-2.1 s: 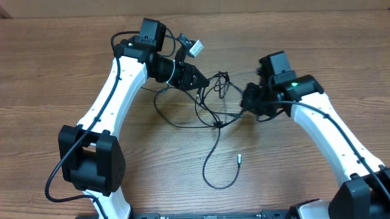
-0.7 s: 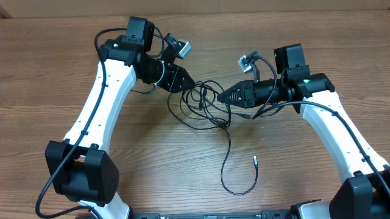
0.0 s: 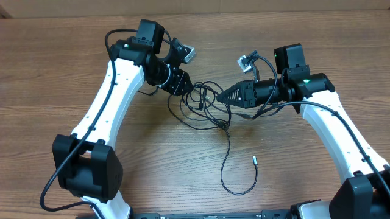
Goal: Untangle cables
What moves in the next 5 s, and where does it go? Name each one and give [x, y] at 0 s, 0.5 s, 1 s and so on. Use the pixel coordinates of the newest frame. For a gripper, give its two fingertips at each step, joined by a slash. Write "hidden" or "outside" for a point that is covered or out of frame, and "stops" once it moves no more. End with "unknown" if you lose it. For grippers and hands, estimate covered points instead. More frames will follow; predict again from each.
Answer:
tangled black cables: [212, 118] [213, 119] [212, 114] [191, 105] [189, 103] [200, 113] [205, 117] [208, 118] [213, 119] [217, 120] [219, 120]
robot's left gripper: [187, 87]/[192, 89] [195, 93]/[198, 94] [188, 92]/[188, 92] [148, 70]/[148, 70] [156, 69]/[156, 69] [192, 85]/[192, 85] [206, 89]/[206, 89] [215, 89]/[215, 89] [208, 89]/[208, 89] [186, 85]/[186, 85] [183, 83]/[189, 86]
robot's right gripper: [219, 99]/[219, 99] [219, 99]/[219, 99] [233, 104]/[233, 104] [277, 106]/[277, 106] [256, 95]/[266, 99] [217, 94]/[225, 96] [211, 86]/[218, 94] [213, 89]/[214, 90] [223, 100]/[223, 100] [263, 104]/[263, 104] [259, 110]/[264, 112]

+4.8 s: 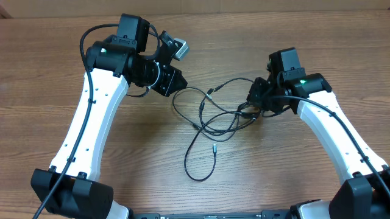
tangled black cables: [219, 120] [219, 120] [219, 120] [219, 120] [219, 120] [219, 120] [219, 120] [219, 119] [219, 119] [219, 119] [217, 99]
robot's left gripper: [185, 85]/[186, 85] [187, 83]/[195, 88] [185, 85]/[193, 89] [185, 85]/[193, 89] [185, 85]/[193, 89] [185, 85]/[193, 89] [183, 82]/[196, 87] [191, 79]/[206, 89] [209, 101]/[221, 114] [218, 108]/[226, 117] [216, 106]/[216, 106]
robot's right gripper: [252, 102]/[252, 102] [265, 110]/[269, 112] [260, 109]/[264, 111] [261, 111]/[263, 111] [261, 114]/[262, 115] [246, 105]/[246, 105] [246, 57]/[246, 57] [268, 93]/[274, 95] [279, 99]/[304, 108] stops

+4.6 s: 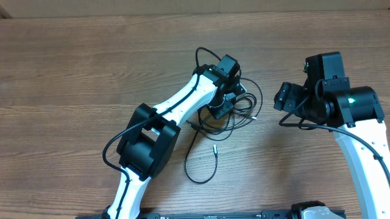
tangled black cables: [219, 119] [216, 91] [212, 64] [207, 62] [218, 77] [220, 82] [222, 93] [224, 105] stops
robot's left gripper: [217, 108]/[222, 114] [220, 93]/[220, 93] [201, 20]/[201, 20] [196, 1]/[196, 1] [213, 27]/[214, 27] [229, 40]/[229, 40] [234, 45]/[234, 45] [201, 33]/[212, 41] [210, 57]/[220, 65] [233, 67]/[238, 74] [231, 82]/[237, 88]
robot's right gripper: [279, 101]/[305, 110] [278, 102]/[305, 110] [278, 101]/[306, 110] [274, 96]/[305, 105] [235, 75]/[254, 70] [232, 55]/[250, 47] [242, 35]/[243, 35] [244, 76]/[244, 76] [236, 78]/[236, 78] stops

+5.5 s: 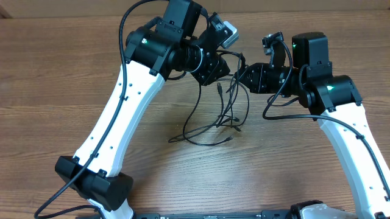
tangled black cables: [220, 106] [220, 106] [220, 105] [215, 98] [210, 97] [210, 100] [212, 102] [211, 110] stops
robot's left gripper: [220, 65]/[228, 72] [215, 64]/[224, 73] [221, 66]/[221, 66] [214, 60]/[215, 60] [206, 67]/[206, 67] [213, 74]/[213, 74] [221, 80]/[221, 80] [211, 85]/[217, 90] [204, 80]/[215, 90] [210, 68]/[223, 78] [227, 84]/[241, 88]
robot's right gripper: [238, 77]/[238, 77] [238, 77]/[238, 77] [239, 77]/[239, 77] [251, 86]/[251, 86] [231, 72]/[238, 71] [227, 72]/[230, 71] [226, 69]/[226, 69] [242, 76]/[242, 76] [255, 86]/[258, 87] [278, 98]/[300, 108] [282, 100]/[313, 115]

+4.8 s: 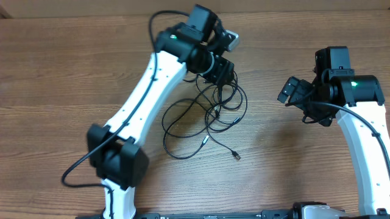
tangled black cables: [211, 112] [211, 112] [211, 112] [214, 104] [214, 97] [214, 92] [217, 95] [216, 99] [222, 97] [229, 101] [221, 96]
robot's left gripper: [221, 73]/[234, 80] [230, 90]/[244, 91] [235, 97]/[249, 100] [247, 91]/[247, 91] [236, 62]/[236, 62] [234, 72]/[234, 72] [234, 77]/[234, 78] [241, 85]/[241, 85] [226, 77]/[226, 77] [157, 44]/[157, 44] [143, 40]/[159, 42]
robot's right gripper: [282, 99]/[312, 114] [282, 101]/[313, 116] [282, 101]/[313, 116] [282, 101]/[313, 116] [264, 79]/[290, 90] [242, 72]/[256, 74] [243, 70]/[256, 73] [238, 72]/[248, 75] [264, 91]/[264, 91] [278, 95]/[278, 95] [243, 74]/[243, 74]

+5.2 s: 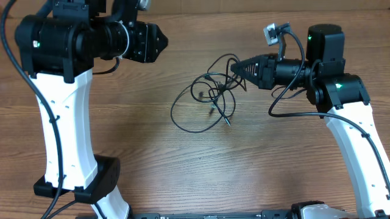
tangled black cables: [214, 91] [212, 82] [213, 74] [214, 73] [214, 81] [213, 95] [212, 97] [207, 105] [199, 110] stops
robot's left gripper: [153, 40]/[169, 43] [184, 44]/[192, 49] [208, 53]/[214, 60] [225, 54]/[229, 60] [227, 56]/[227, 57] [225, 56]/[225, 56] [225, 53]/[226, 54] [231, 55]/[231, 55] [208, 59]/[211, 61] [180, 59]/[186, 60] [135, 89]/[145, 90]
robot's right gripper: [233, 67]/[233, 67] [231, 51]/[231, 51] [233, 39]/[233, 39] [233, 37]/[233, 37] [231, 45]/[233, 45] [238, 59]/[242, 60] [232, 68]/[239, 68] [233, 61]/[244, 52] [244, 84]/[256, 81] [251, 93]/[267, 92] [254, 96]/[270, 95]

